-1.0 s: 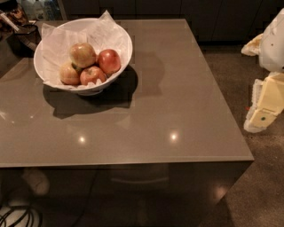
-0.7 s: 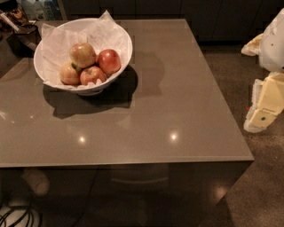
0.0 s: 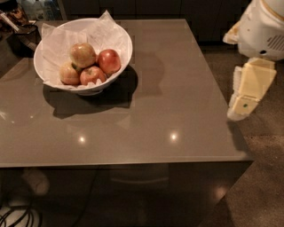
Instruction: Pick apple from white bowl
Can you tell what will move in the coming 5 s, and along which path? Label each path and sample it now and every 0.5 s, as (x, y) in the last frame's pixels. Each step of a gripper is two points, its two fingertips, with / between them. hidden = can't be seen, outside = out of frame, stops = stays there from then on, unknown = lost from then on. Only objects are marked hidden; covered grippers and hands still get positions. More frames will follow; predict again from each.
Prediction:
robot gripper: (235, 117)/(225, 40) (220, 106)/(210, 33) (205, 96)/(195, 26) (187, 83)/(179, 17) (165, 67)/(158, 5) (148, 60)/(144, 2) (128, 53)/(127, 1) (111, 48)/(112, 0) (101, 49)/(103, 1) (95, 48)/(98, 2) (89, 49)/(94, 5)

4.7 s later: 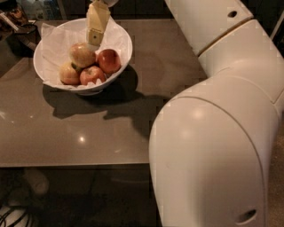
robot gripper: (92, 48)/(96, 3) (87, 49)/(93, 6) (83, 51)/(90, 9) (79, 52)/(88, 12) (78, 55)/(86, 15) (77, 57)/(85, 18) (78, 59)/(86, 22) (79, 62)/(87, 25) (80, 65)/(88, 28) (79, 68)/(86, 32) (77, 68)/(84, 39)

